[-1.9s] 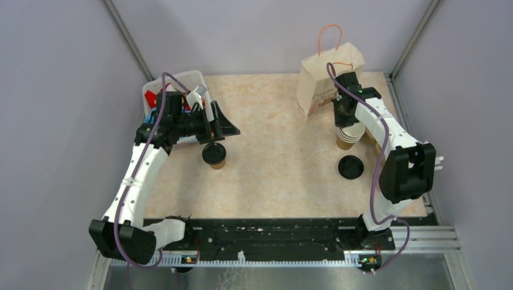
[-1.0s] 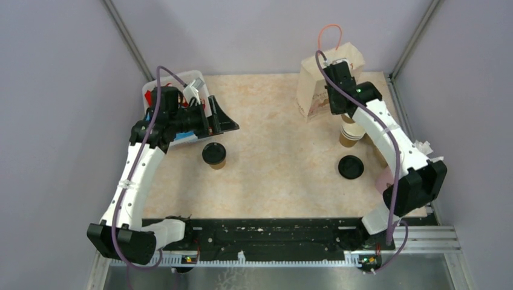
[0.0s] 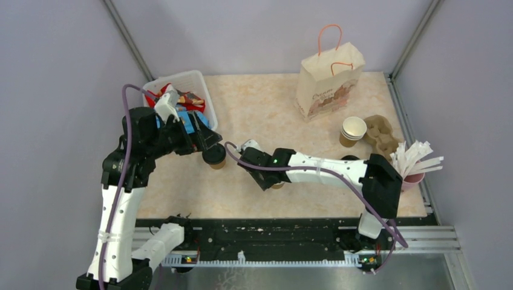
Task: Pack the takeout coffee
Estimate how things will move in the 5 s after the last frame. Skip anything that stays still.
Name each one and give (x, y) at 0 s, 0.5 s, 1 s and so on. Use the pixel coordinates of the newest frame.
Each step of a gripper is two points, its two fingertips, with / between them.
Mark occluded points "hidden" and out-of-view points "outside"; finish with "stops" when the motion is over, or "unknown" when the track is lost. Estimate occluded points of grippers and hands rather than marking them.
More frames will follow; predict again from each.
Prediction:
black plastic lid: (350, 167) (350, 167) (350, 167) (351, 167) (352, 167) (353, 166) (330, 138) (244, 136) (236, 132) stops
robot's left gripper: (201, 140)/(220, 136) (204, 138)/(222, 133) (209, 139)/(227, 133) (212, 139)/(229, 134) (212, 139)/(229, 133) (212, 139)/(229, 133) (224, 139)/(235, 132) (230, 132)/(233, 124) (226, 136)/(229, 127) stops
robot's right gripper: (264, 182)/(270, 178) (326, 133)/(343, 135) (341, 157)/(352, 160) (341, 158)/(346, 160) (342, 161)/(343, 161) (344, 161)/(345, 161) (329, 135)/(329, 135) (245, 130)/(245, 130) (239, 125)/(239, 125) stops

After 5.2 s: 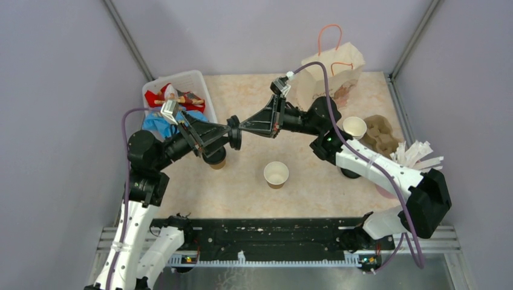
black plastic lid: (234, 132) (235, 132) (235, 131) (235, 131) (253, 144) (276, 161) (276, 170) stops
robot's left gripper: (230, 137)/(230, 126) (231, 136)/(231, 125) (231, 134)/(233, 124) (231, 134)/(234, 125) (234, 134)/(246, 129) (268, 154)/(286, 161) (268, 162)/(285, 171) (267, 164)/(284, 174) (268, 164)/(284, 175) (268, 165)/(285, 177) (270, 160)/(290, 172)
robot's right gripper: (239, 125)/(239, 125) (239, 125)/(239, 125) (238, 125)/(238, 125) (237, 125)/(237, 126) (296, 120)/(304, 125) (322, 150)/(334, 151) (324, 151)/(346, 151) (325, 151)/(349, 150) (325, 151)/(349, 150) (324, 150)/(348, 149) (318, 153)/(340, 152)

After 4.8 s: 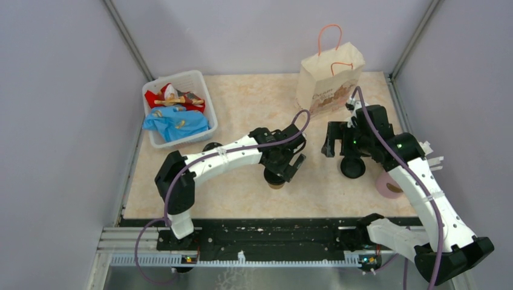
robot's left gripper: (267, 165)/(287, 178) (257, 160)/(275, 164) (261, 169)/(271, 166) (263, 171)/(270, 169) (262, 174)/(267, 173) (258, 168)/(270, 165) (262, 174)/(268, 172) (263, 182)/(269, 180) (256, 174)/(266, 169) (258, 178)/(264, 175) (259, 180)/(264, 177)
robot's right gripper: (323, 150)/(347, 149) (298, 168)/(312, 172) (289, 173)/(293, 176) (287, 173)/(290, 175) (287, 175)/(289, 177) (286, 167)/(294, 172) (285, 170)/(290, 173) (280, 162)/(286, 166) (283, 166)/(293, 172) (281, 174)/(288, 178) (280, 174)/(284, 178)

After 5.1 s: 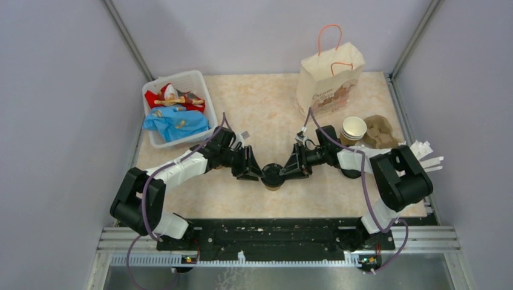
brown paper cup: (273, 177) (272, 177) (262, 179) (233, 182) (225, 182) (217, 183) stops
black plastic lid: (273, 175) (272, 175) (262, 178) (232, 180) (224, 181) (216, 181) stops
robot's left gripper: (258, 179)/(264, 177) (257, 168)/(268, 164) (244, 155)/(258, 153) (224, 133)/(240, 131) (214, 140)/(231, 138) (217, 130)/(236, 128) (242, 122)/(261, 121) (246, 114)/(265, 117) (243, 122)/(261, 125) stops
robot's right gripper: (280, 174)/(285, 178) (280, 171)/(287, 175) (271, 178)/(278, 181) (232, 181)/(240, 184) (216, 180)/(230, 183) (274, 126)/(294, 131) (343, 82)/(363, 96) (371, 111)/(385, 116) (373, 136)/(381, 135) (375, 147)/(381, 147) (375, 144)/(379, 144)

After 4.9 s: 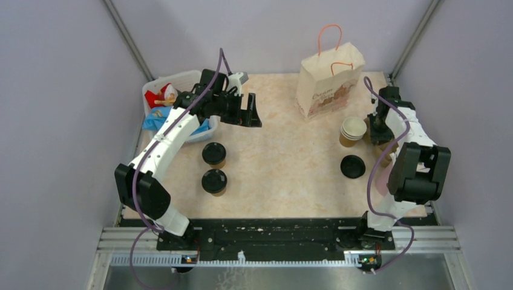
robot's right gripper: (375, 144)/(379, 144) (376, 144)/(379, 144) (378, 145)/(379, 145) (379, 145)/(380, 145) (384, 144)/(386, 144) (387, 142)/(388, 143) (382, 143)/(383, 143) (378, 147)/(382, 148) stops

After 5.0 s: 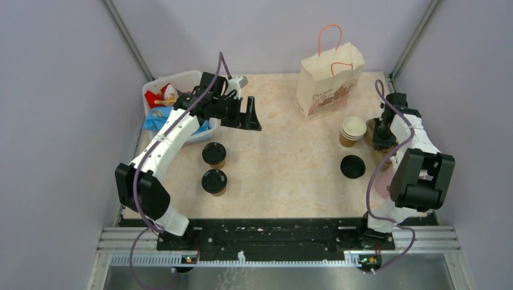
robot's right gripper: (377, 149)/(379, 149) (376, 149)/(379, 150) (376, 149)/(378, 149) (378, 148)/(379, 148) (385, 143)/(386, 143) (381, 145)/(382, 145) (379, 150)/(381, 150) (377, 153)/(381, 153) (376, 152)/(380, 152) (378, 152)/(378, 152) (381, 149)/(382, 149)

